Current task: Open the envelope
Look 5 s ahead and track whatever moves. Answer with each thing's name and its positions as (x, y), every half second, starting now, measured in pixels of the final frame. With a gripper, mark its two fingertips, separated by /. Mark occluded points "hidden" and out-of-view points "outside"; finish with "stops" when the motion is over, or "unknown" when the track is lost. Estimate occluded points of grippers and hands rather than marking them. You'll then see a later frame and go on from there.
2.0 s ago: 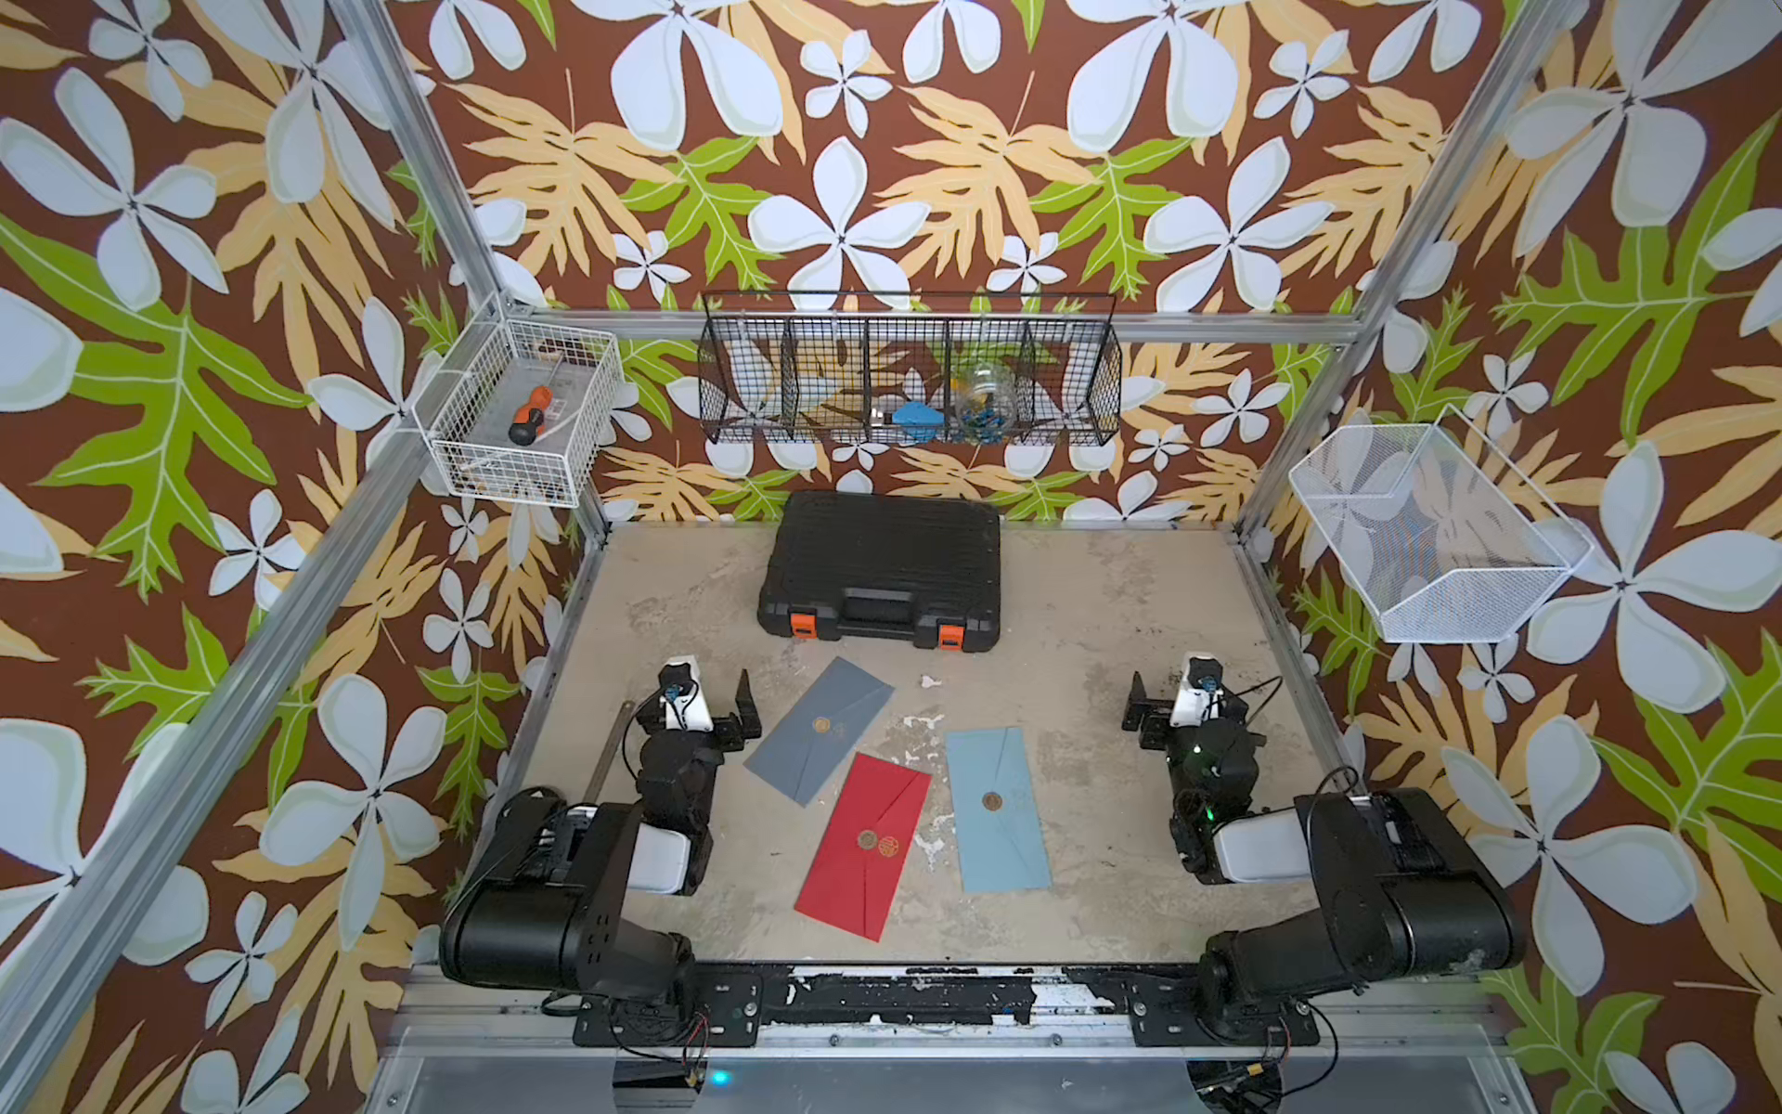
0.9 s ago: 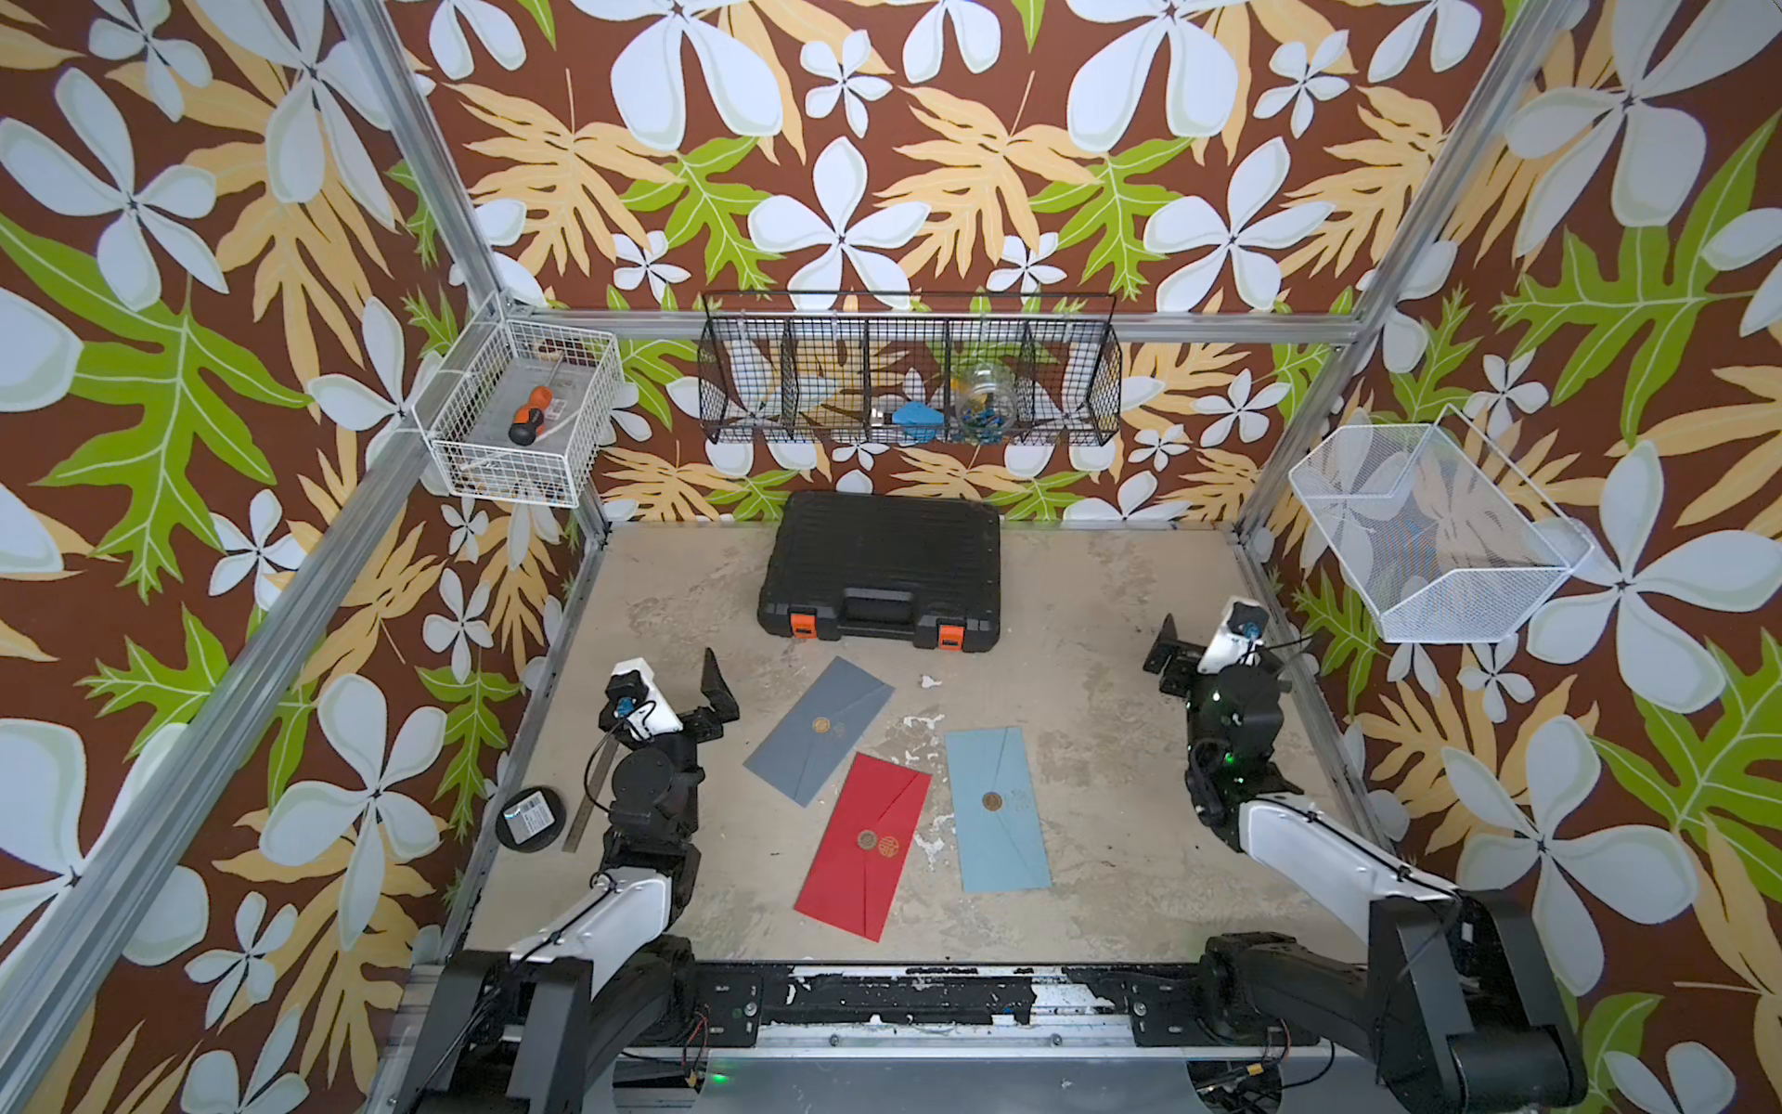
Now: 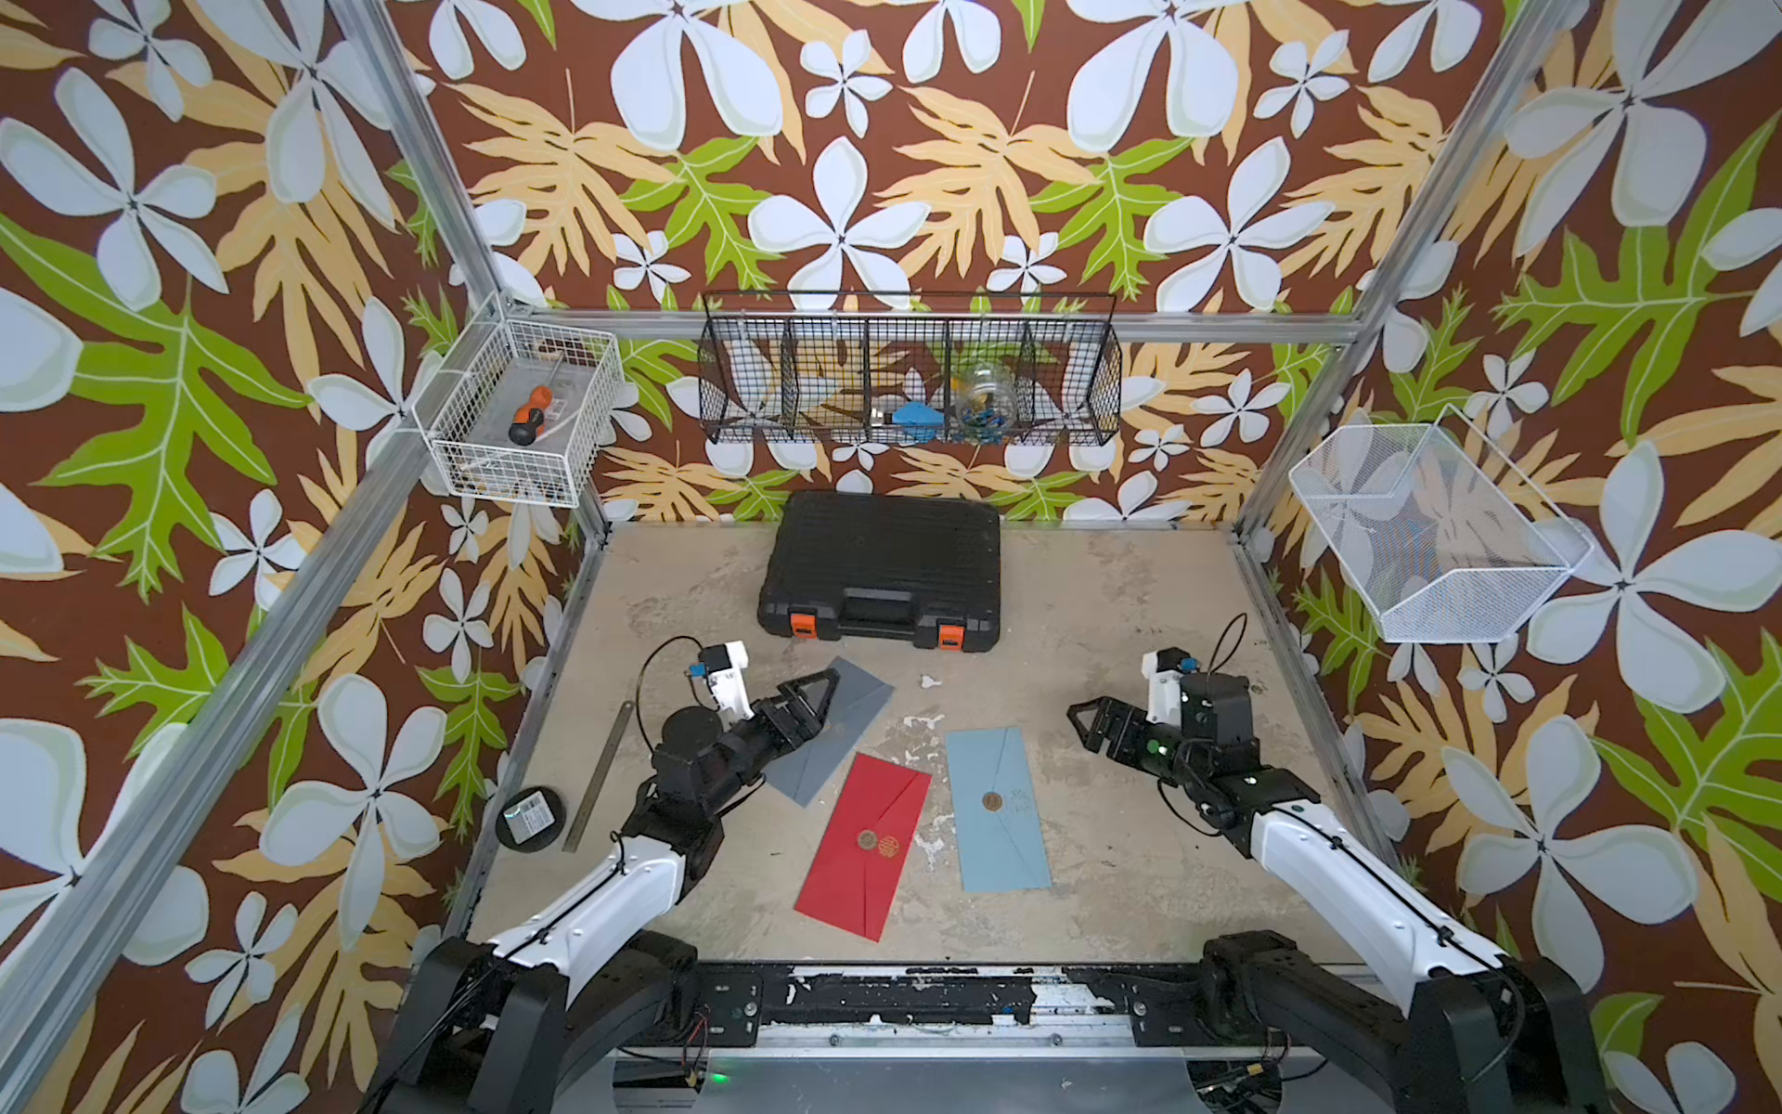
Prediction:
robot's left gripper: (804, 692)/(835, 674) (858, 736)/(896, 724) (897, 764)/(938, 758) (927, 791)/(967, 788) (931, 806)/(970, 800) (943, 805)/(982, 798) stops
robot's right gripper: (1071, 711)/(1117, 729) (1048, 753)/(1087, 771) (1044, 757)/(1079, 770) (1040, 768)/(1071, 781) (1036, 779)/(1064, 793) (1028, 779)/(1054, 793) (1025, 771)/(1052, 786) (1021, 770)/(1046, 784) stops

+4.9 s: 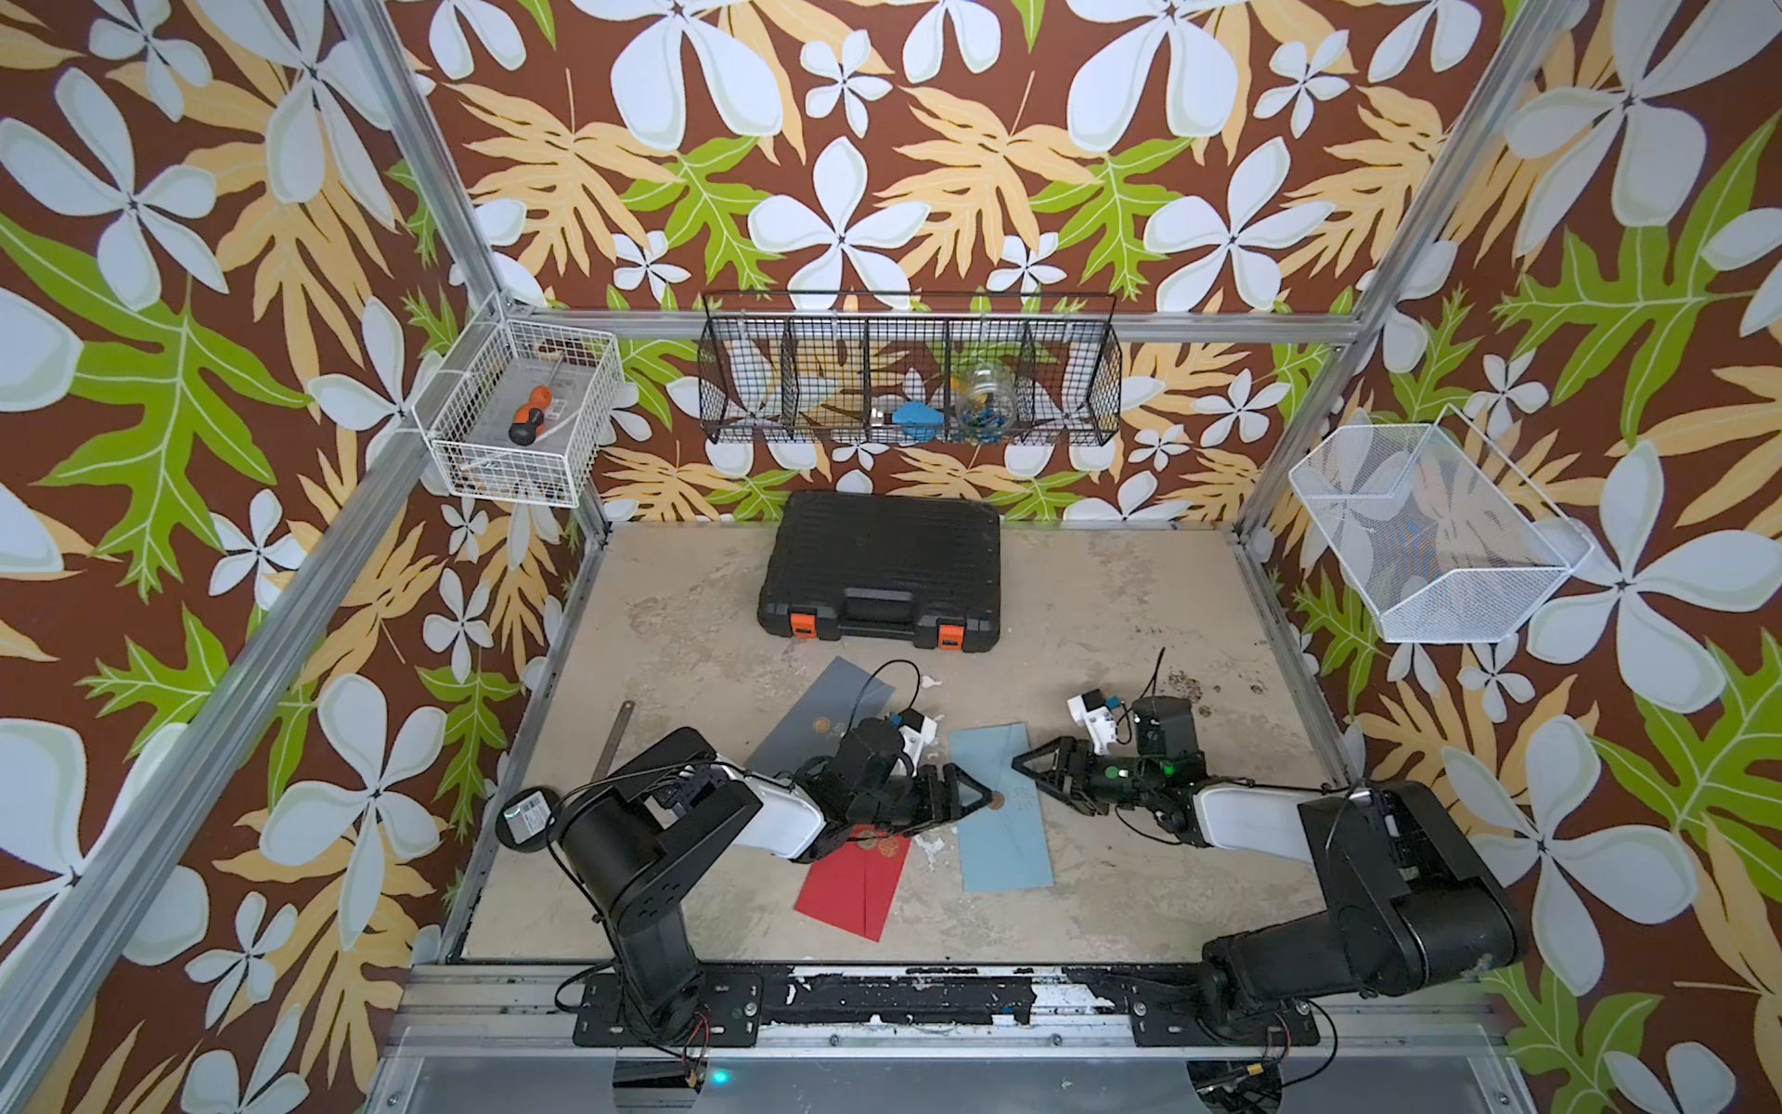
light blue envelope: (997, 805) (997, 809) (997, 812) (997, 809) (1001, 799) (1004, 790) (1017, 756) (998, 716) (982, 720) (973, 726) (969, 732)
robot's left gripper: (955, 810)/(990, 798) (952, 811)/(988, 799) (953, 810)/(990, 798) (956, 810)/(992, 798) (956, 810)/(992, 798) (952, 809)/(989, 797) (940, 750)/(980, 748) (904, 700)/(930, 711) (928, 699)/(936, 713) stops
robot's right gripper: (1014, 764)/(1032, 781) (1014, 769)/(1034, 787) (1017, 776)/(1034, 792) (1015, 778)/(1029, 794) (1020, 782)/(1029, 791) (1024, 781)/(1025, 781) (1042, 734)/(1043, 735) (1033, 702)/(1033, 702) (1016, 703)/(1016, 702) (1007, 708)/(1007, 707) (1004, 711)/(1004, 710)

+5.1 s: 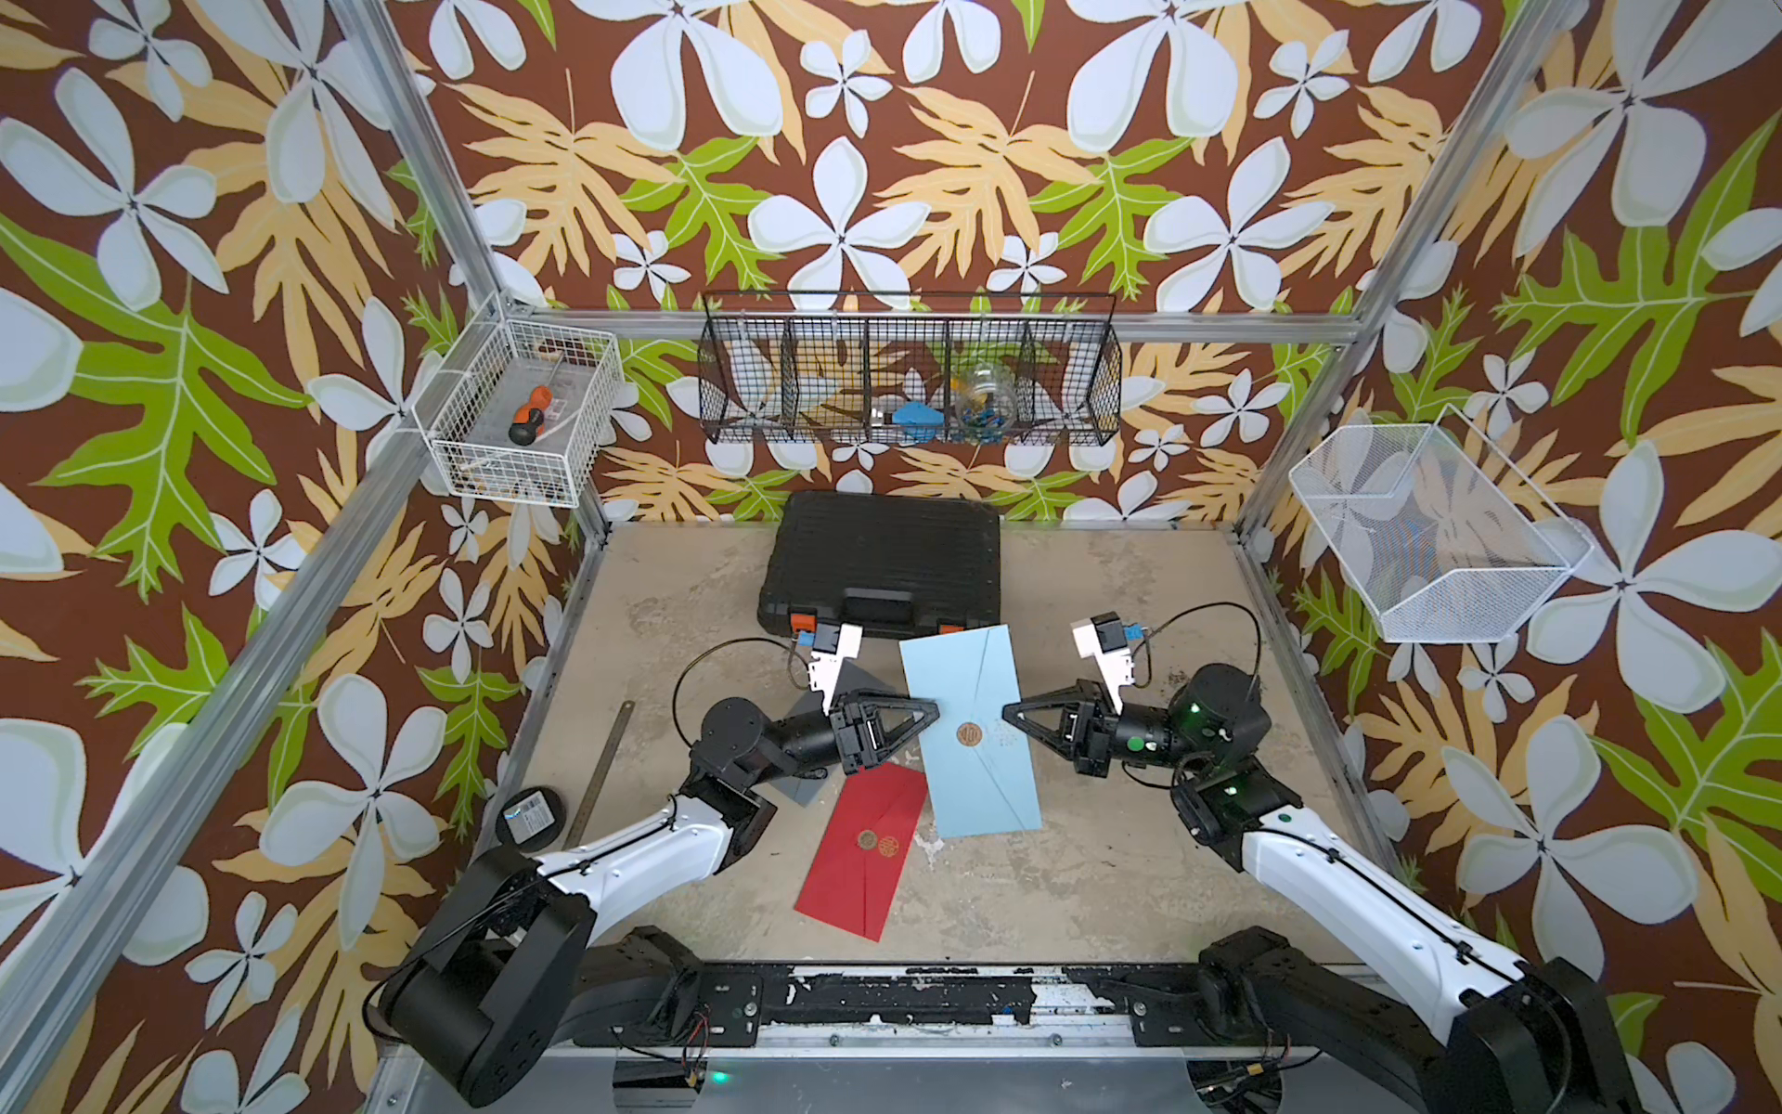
robot's left gripper: (933, 703)/(936, 710) (937, 707)/(937, 707) (919, 683)/(920, 684) (929, 686)/(931, 687) (940, 712)/(942, 713) (943, 739)/(945, 739) stops
robot's right gripper: (1004, 711)/(1004, 710) (1002, 709)/(1002, 708) (1014, 677)/(1033, 665) (991, 664)/(1037, 653) (986, 687)/(1038, 682) (995, 711)/(1037, 721) (957, 708)/(999, 715) stops

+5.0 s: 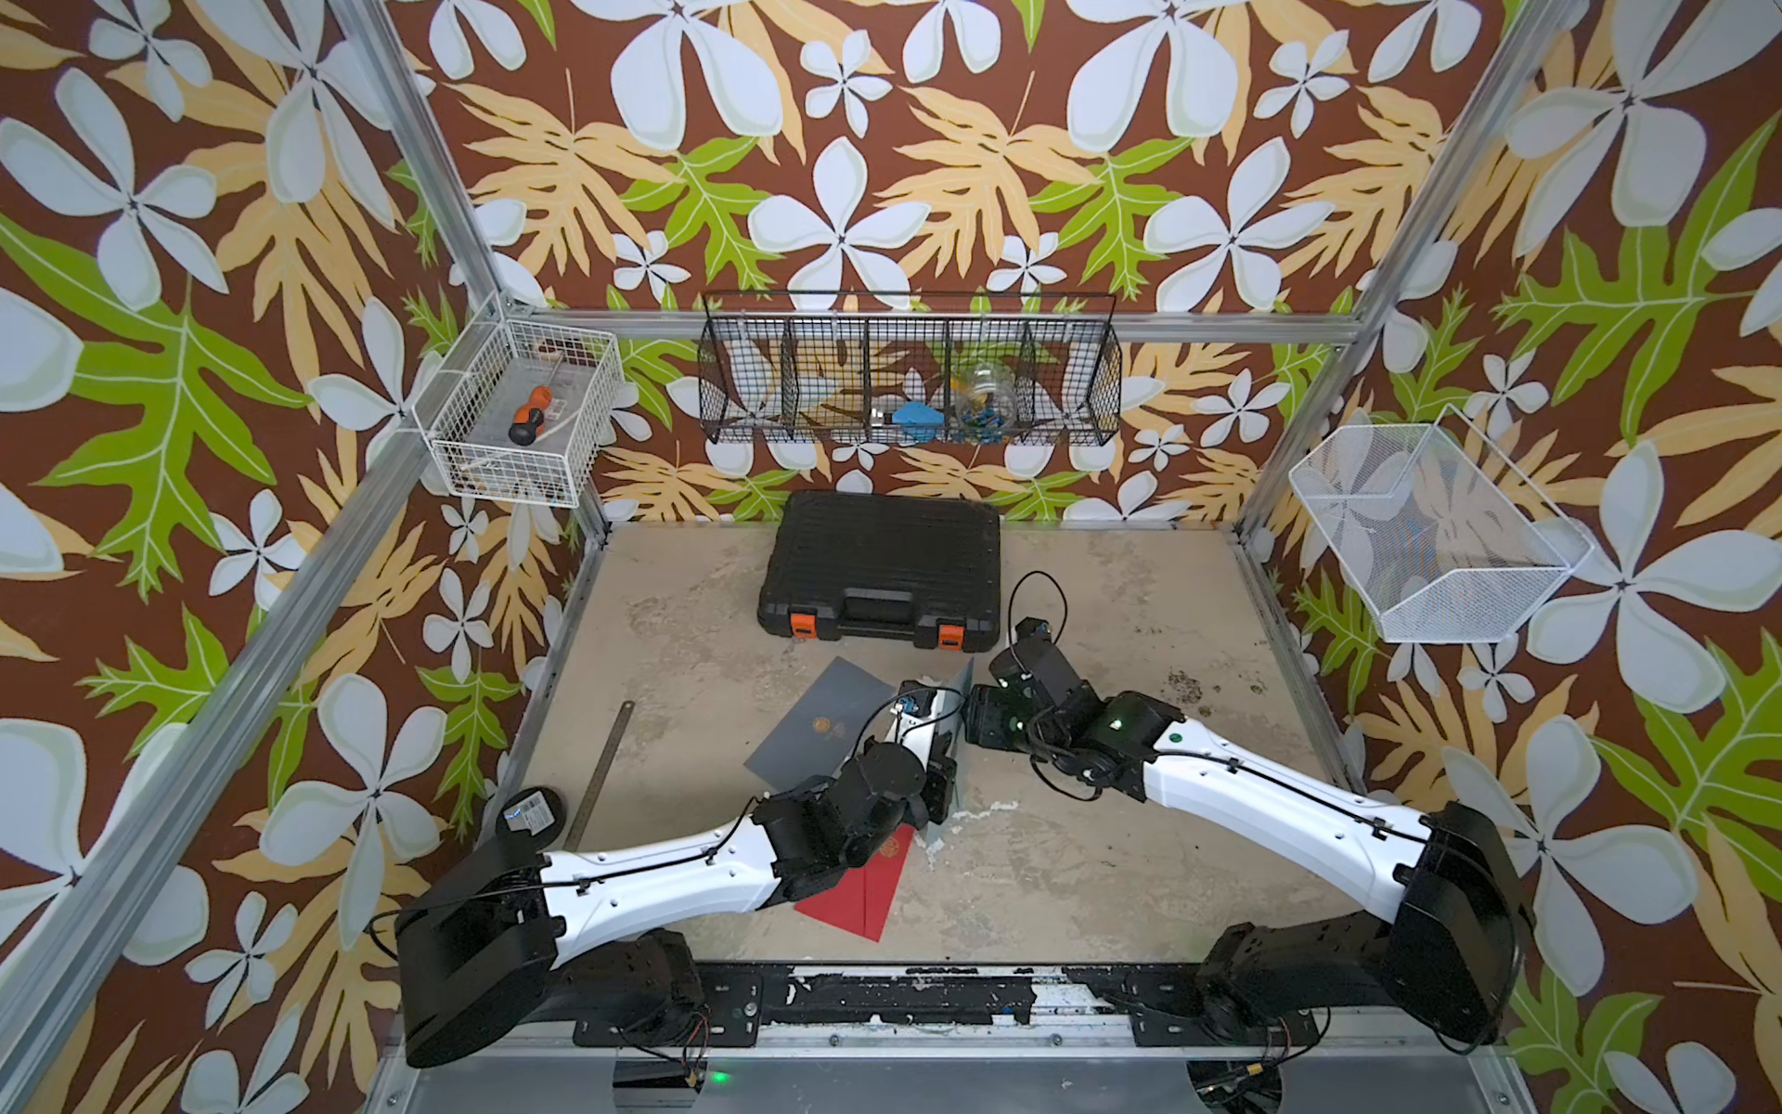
robot's right gripper: (963, 707)/(1006, 714) (958, 710)/(998, 716) (959, 712)/(988, 718) (961, 713)/(981, 717) (963, 714)/(973, 716) (965, 713)/(967, 714) (968, 711)/(969, 712) (968, 713)/(969, 714) (960, 714)/(962, 715) (961, 719)/(971, 721) (981, 731)/(995, 732)

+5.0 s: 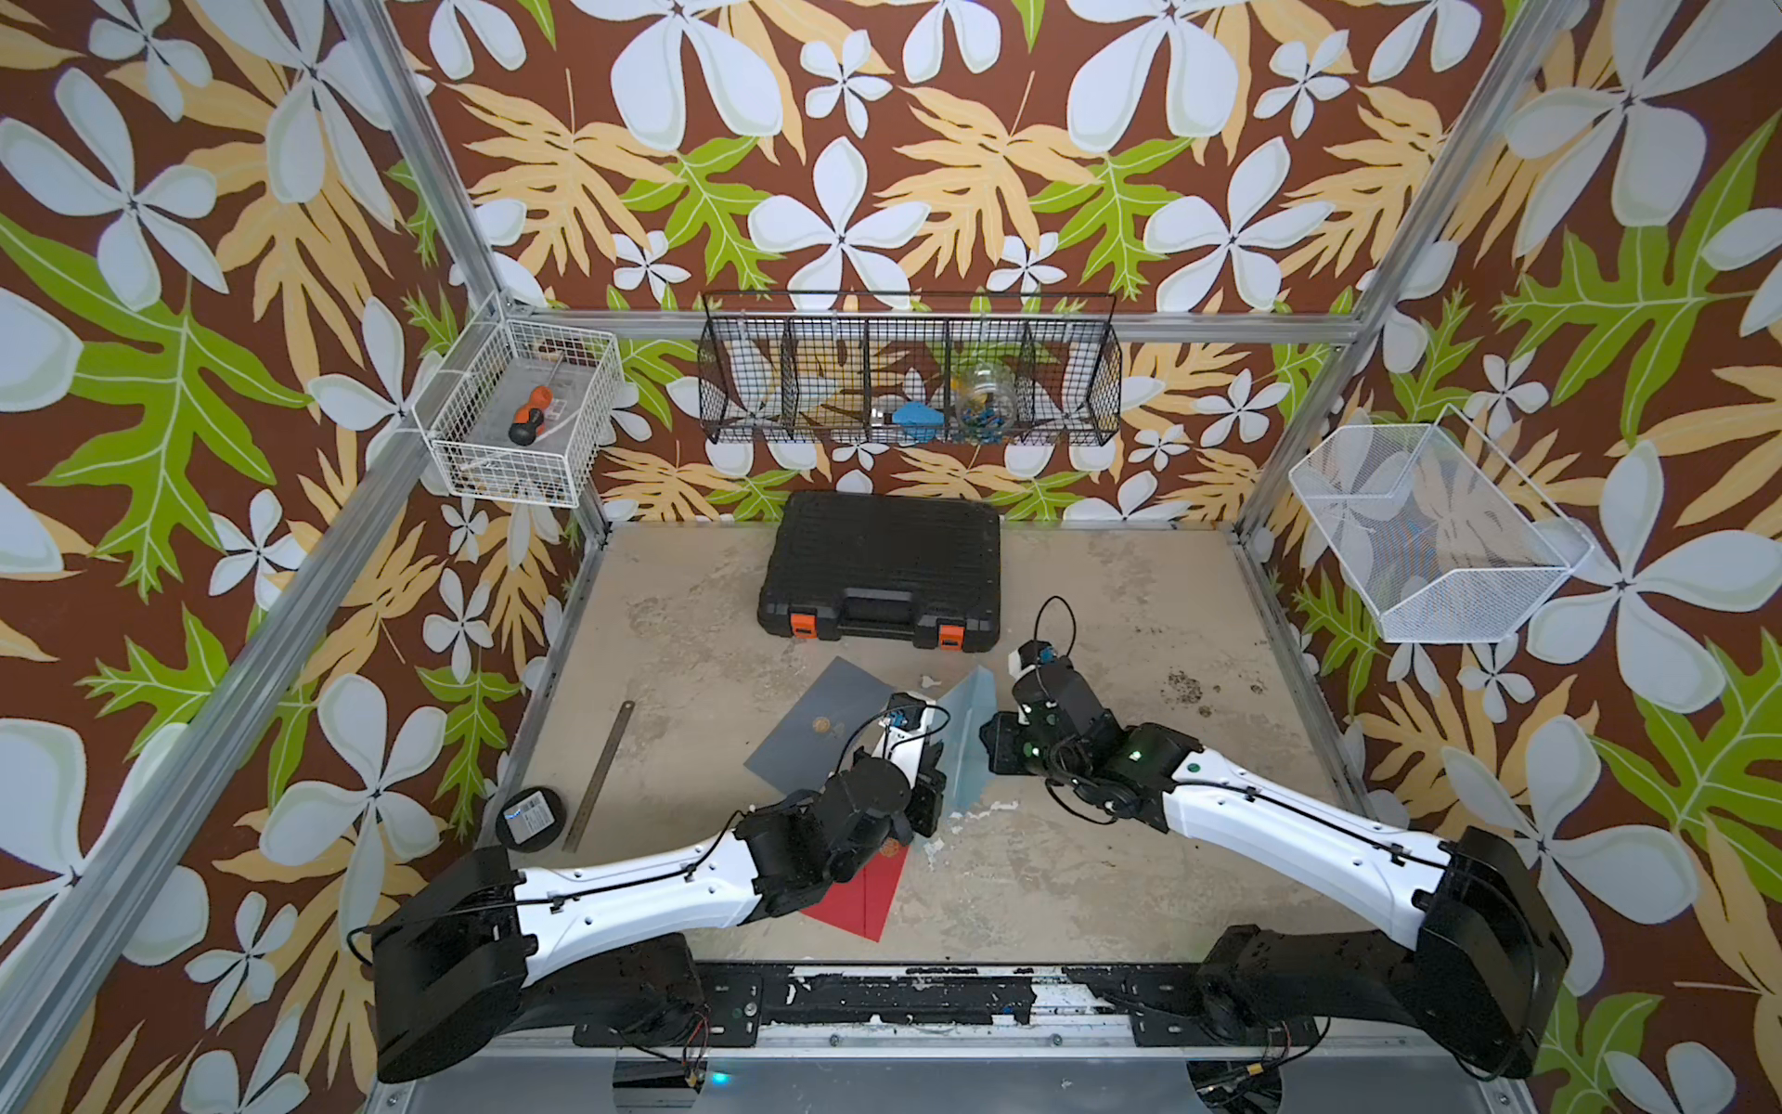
light blue envelope: (958, 749) (969, 769) (973, 773) (980, 771) (1000, 754) (1028, 741) (1030, 741) (1030, 745) (1033, 739) (1033, 725) (1030, 721)
robot's left gripper: (938, 746)/(940, 747) (943, 750)/(945, 751) (940, 747)/(941, 748) (939, 746)/(941, 746) (931, 740)/(956, 747) (913, 734)/(944, 741) (918, 739)/(947, 747) (917, 741)/(945, 750) (917, 741)/(945, 749) (901, 728)/(928, 738) (873, 720)/(907, 730)
robot's right gripper: (981, 731)/(995, 732) (991, 741)/(1005, 739) (998, 749)/(1008, 746) (1007, 746)/(1009, 746) (1022, 735)/(1023, 735) (1061, 728)/(1062, 728) (1068, 726)/(1070, 727) (1064, 732)/(1082, 737) (1081, 741)/(1082, 742) (1080, 719)/(1082, 720) (1075, 701)/(1103, 707)

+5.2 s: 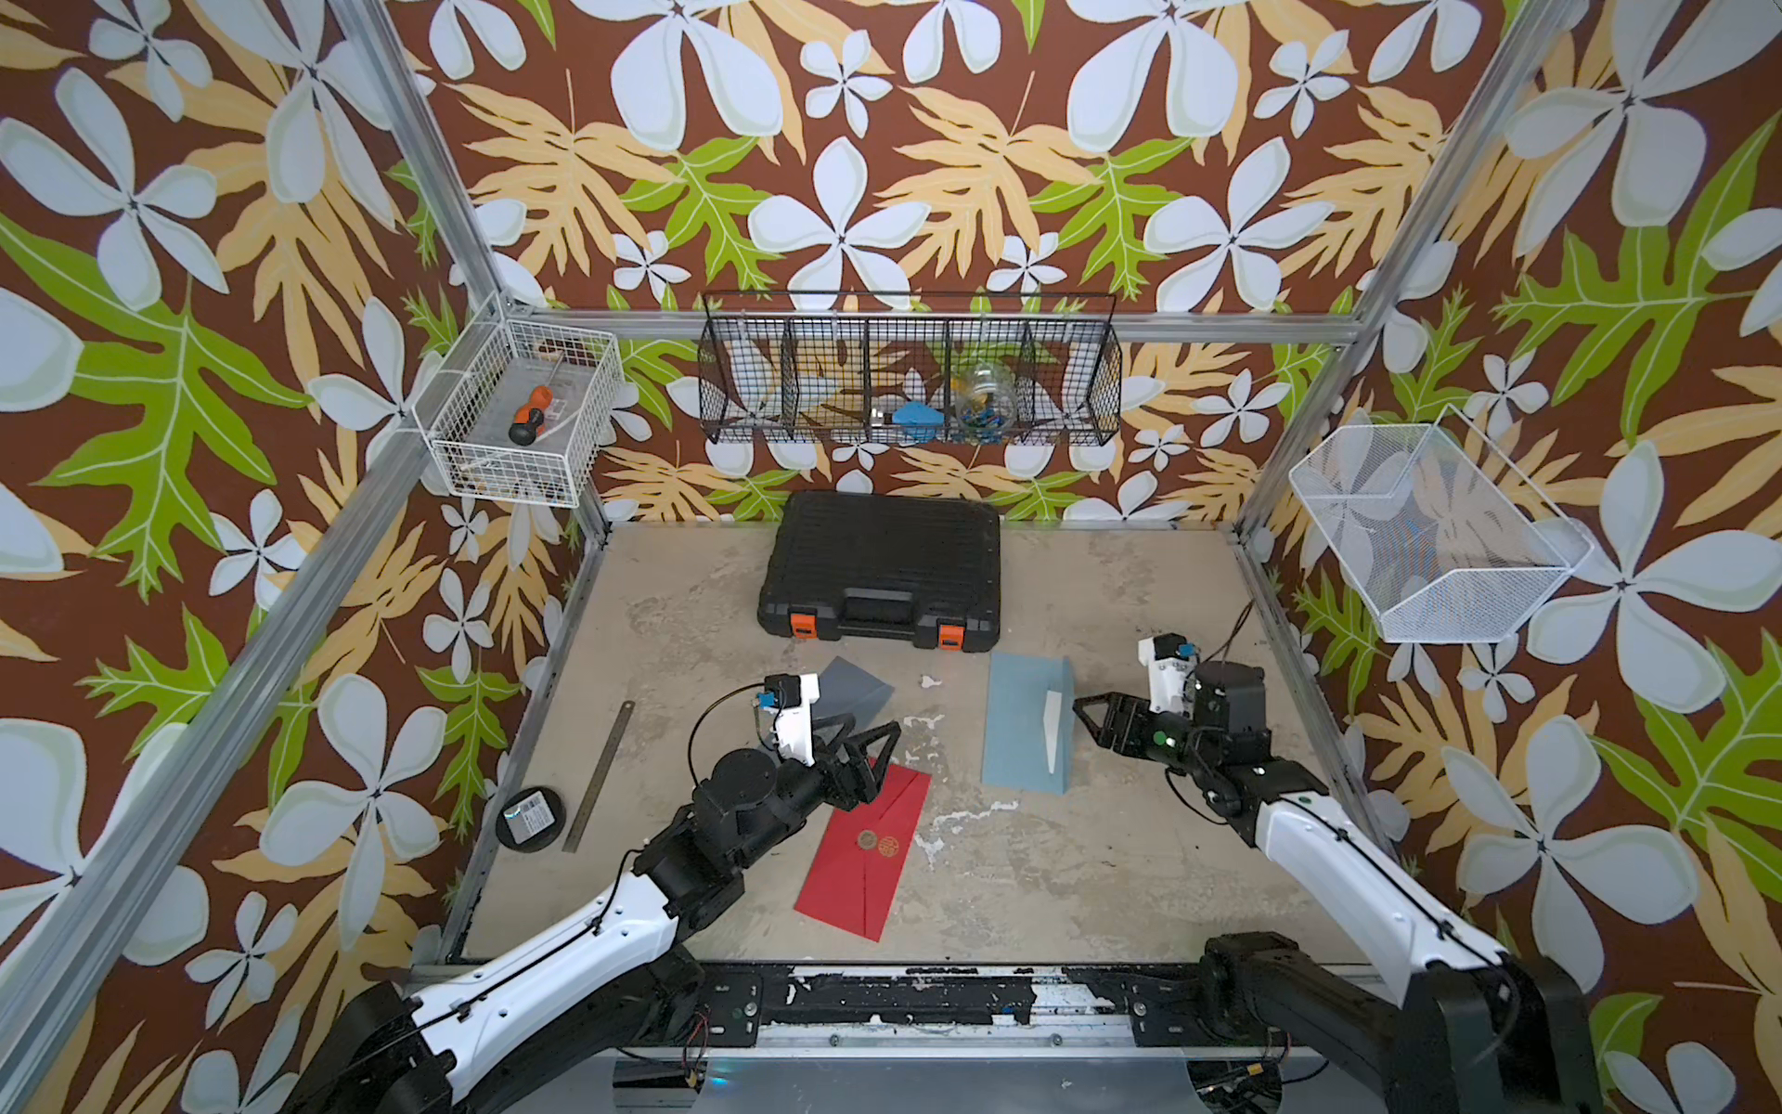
robot's left gripper: (854, 717)/(897, 727) (817, 719)/(875, 720) (804, 739)/(862, 729) (807, 737)/(865, 727) (801, 754)/(860, 741) (787, 785)/(835, 763) (808, 810)/(849, 792) (826, 806)/(864, 795) (840, 819)/(873, 810) stops
robot's right gripper: (1074, 704)/(1106, 711) (1047, 753)/(1076, 755) (1023, 771)/(1053, 771) (1004, 779)/(1041, 773) (980, 796)/(1022, 786) (951, 822)/(991, 818) (916, 818)/(950, 822) (894, 802)/(926, 812) (894, 796)/(927, 808) (896, 790)/(928, 805) (920, 783)/(949, 806)

